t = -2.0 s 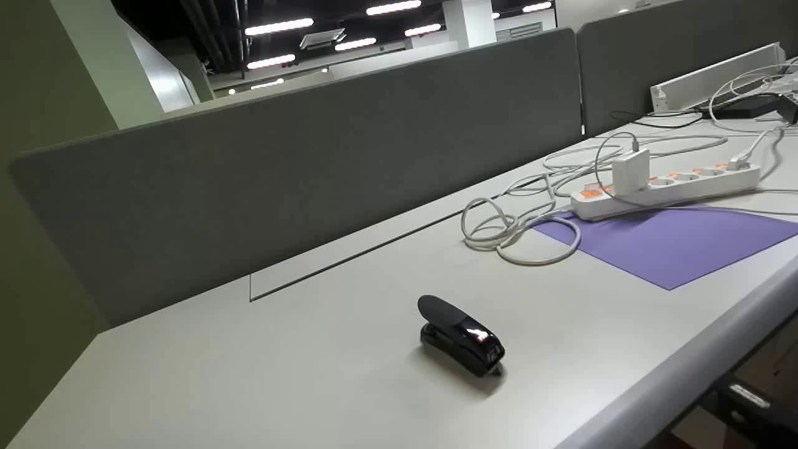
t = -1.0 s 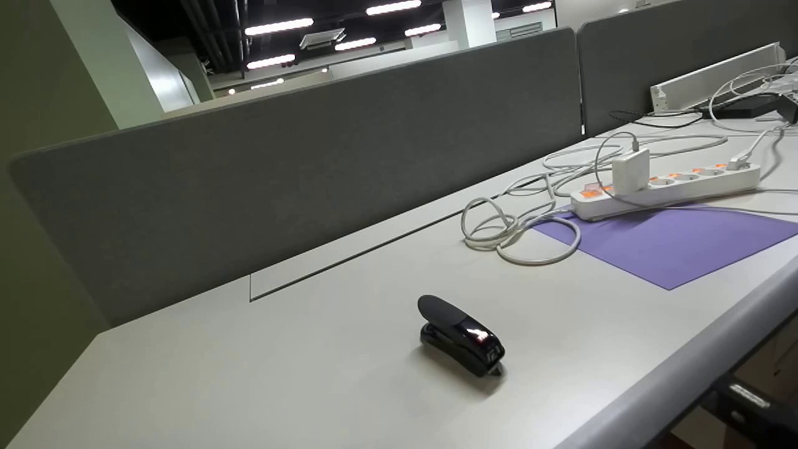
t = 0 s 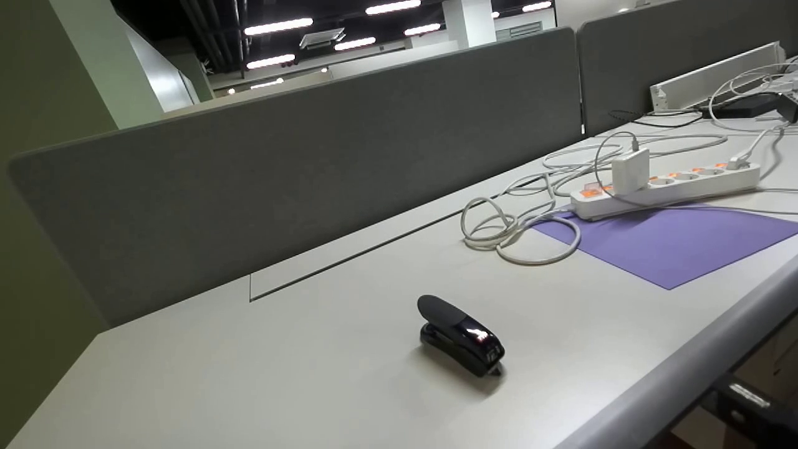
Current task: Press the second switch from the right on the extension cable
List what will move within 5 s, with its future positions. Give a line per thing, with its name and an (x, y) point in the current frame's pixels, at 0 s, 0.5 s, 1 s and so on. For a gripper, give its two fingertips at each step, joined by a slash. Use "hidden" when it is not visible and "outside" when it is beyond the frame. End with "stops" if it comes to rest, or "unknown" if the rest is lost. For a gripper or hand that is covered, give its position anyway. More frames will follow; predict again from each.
black robot gripper: outside (668, 3)/(691, 5) (664, 18)/(691, 20) (653, 43)/(675, 44) (639, 69)/(648, 70) (636, 89)/(642, 91) (638, 108)/(643, 109) (640, 126)/(645, 127) (652, 143)/(657, 145) (651, 148)/(656, 149) (662, 156)/(667, 157)

